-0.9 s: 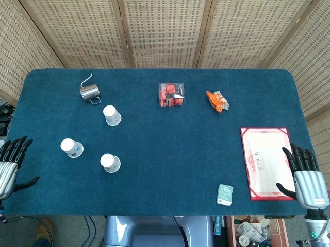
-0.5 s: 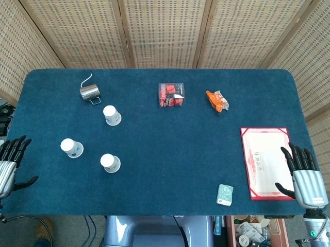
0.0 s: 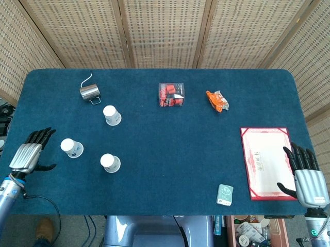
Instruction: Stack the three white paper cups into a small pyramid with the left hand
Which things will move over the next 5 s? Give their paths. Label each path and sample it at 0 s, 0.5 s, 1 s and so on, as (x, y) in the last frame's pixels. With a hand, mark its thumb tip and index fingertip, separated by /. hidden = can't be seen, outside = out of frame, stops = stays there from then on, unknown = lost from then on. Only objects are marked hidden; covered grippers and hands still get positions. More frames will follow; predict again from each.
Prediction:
white paper cup: (72, 148) (72, 148) (72, 148) (73, 149) (80, 155) (88, 160) (91, 161) stops
left robot hand: (56, 165)/(55, 130) (65, 160)/(70, 131) (68, 157)/(72, 136) (71, 156)/(73, 139) (77, 162)/(80, 146) (85, 167)/(89, 150) (88, 169)/(95, 145) (89, 159)/(94, 126) (93, 135)/(95, 101) (104, 128)/(108, 96) (113, 124)/(115, 102)
right robot hand: (278, 183)/(284, 147) (280, 183)/(287, 147) (280, 183)/(287, 147) (280, 183)/(286, 147) (280, 183)/(287, 147) (282, 183)/(289, 147) (283, 182)/(292, 146) (284, 182)/(293, 145) (286, 180)/(295, 143) (289, 178)/(299, 141) (292, 177)/(302, 141)

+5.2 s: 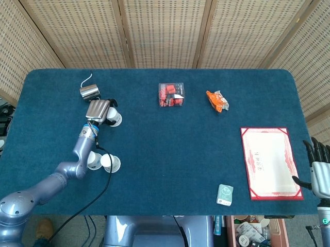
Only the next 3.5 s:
white paper cup: (113, 116) (115, 115) (108, 123) (96, 153) stops
left robot hand: (115, 122)/(117, 105) (118, 120)/(118, 106) (109, 130)/(112, 114) (94, 161)/(100, 145) (93, 162)/(100, 146) (94, 164)/(102, 148) (95, 166)/(108, 137) (68, 155)/(70, 117)

